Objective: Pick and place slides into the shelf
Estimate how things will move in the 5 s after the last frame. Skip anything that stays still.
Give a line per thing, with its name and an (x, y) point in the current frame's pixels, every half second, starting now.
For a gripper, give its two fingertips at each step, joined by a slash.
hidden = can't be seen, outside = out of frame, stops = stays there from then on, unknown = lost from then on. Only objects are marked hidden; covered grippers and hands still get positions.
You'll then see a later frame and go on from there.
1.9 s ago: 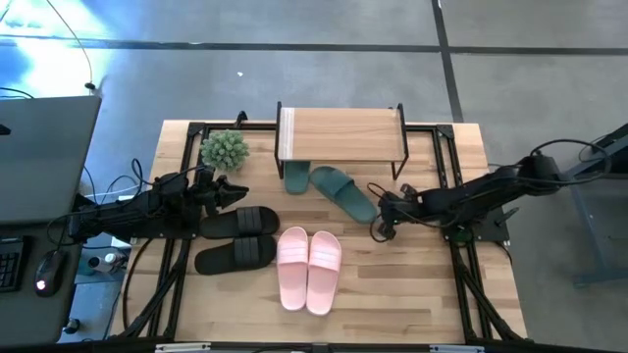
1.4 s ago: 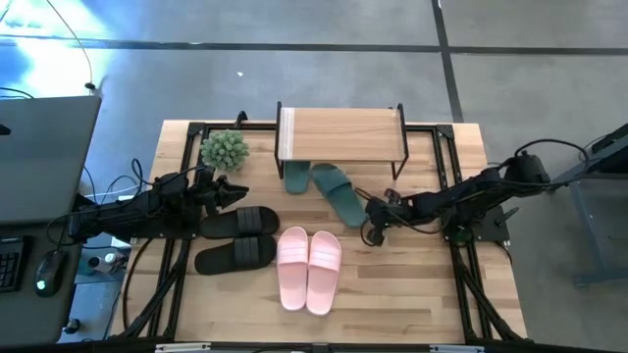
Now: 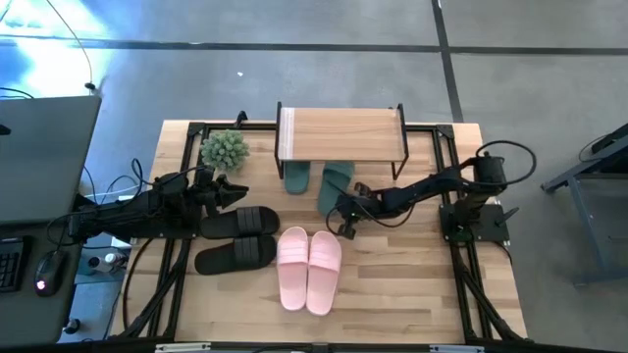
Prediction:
teal slide: (335, 185) (335, 185) (335, 185) (335, 185) (330, 183) (326, 181) (325, 181) (325, 181) (324, 181) (324, 177) (326, 172)
robot's right gripper: (341, 211)/(341, 211) (345, 203)/(345, 203) (354, 186)/(354, 186) (352, 185)/(352, 185) (346, 182)/(346, 182) (342, 177)/(342, 177) (341, 183)/(341, 183) (335, 213)/(335, 213) (315, 221)/(315, 221) (320, 212)/(320, 212) (324, 202)/(324, 202)

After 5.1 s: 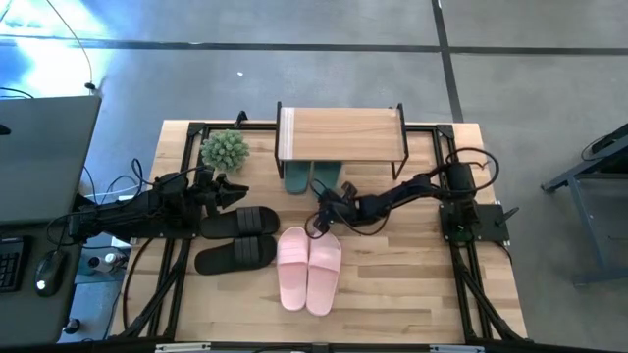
robot's right gripper: (324, 200)/(324, 200) (321, 203)/(321, 203) (342, 185)/(342, 185) (346, 179)/(346, 179) (342, 175)/(342, 175) (334, 178)/(334, 178) (339, 179)/(339, 179) (341, 186)/(341, 186) (346, 197)/(346, 197) (340, 243)/(340, 242) (339, 263)/(339, 251)

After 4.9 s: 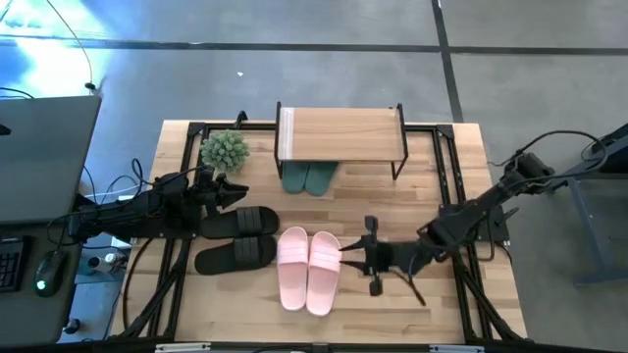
pink slide: (324, 272) (324, 272) (324, 272) (324, 272) (323, 269) (331, 254) (349, 236) (368, 211) (371, 191) (374, 181) (376, 177)
robot's right gripper: (340, 261)/(340, 252) (332, 270)/(333, 260) (326, 286)/(327, 278) (331, 270)/(333, 263) (330, 259)/(331, 252) (338, 245)/(338, 244) (358, 225)/(358, 225) (384, 198)/(384, 198) (376, 182)/(376, 182) (376, 173)/(376, 173) (381, 165)/(381, 165)

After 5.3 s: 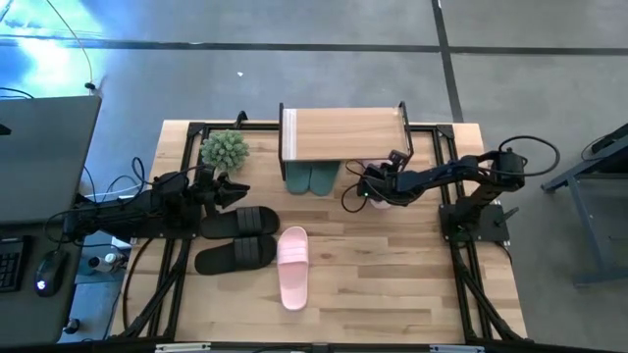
robot's left gripper: (249, 187)/(248, 192) (247, 181)/(246, 187) (266, 165)/(270, 171) (274, 131)/(281, 137) (277, 131)/(285, 136) stops

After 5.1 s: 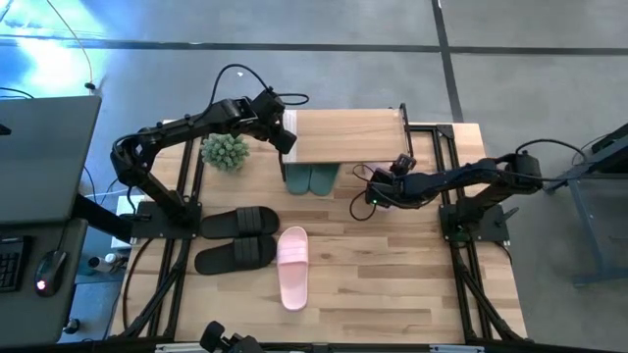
robot's right gripper: (386, 176)/(391, 168) (389, 212)/(392, 205) (385, 214)/(385, 214) (383, 205)/(383, 205) (372, 206)/(372, 206) (360, 187)/(360, 187) (359, 177)/(359, 177) (365, 180)/(365, 180) (366, 183)/(366, 183) (360, 191)/(360, 191) (345, 237)/(345, 237)

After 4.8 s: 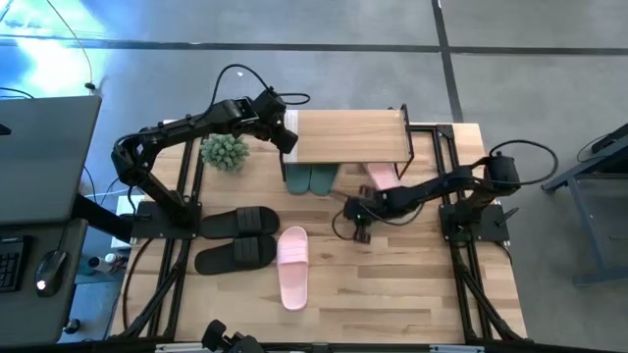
pink slide: (292, 267) (292, 267) (292, 267) (292, 267) (294, 264) (303, 257) (332, 245) (358, 234) (362, 217) (356, 194) (358, 181)
robot's right gripper: (352, 218)/(352, 218) (331, 258)/(330, 254) (313, 262)/(312, 252) (301, 265)/(299, 256) (299, 258)/(298, 249) (305, 245)/(305, 244) (341, 228)/(341, 228) (374, 214)/(374, 214) (365, 200)/(365, 200) (362, 180)/(362, 180) (368, 167)/(368, 167)

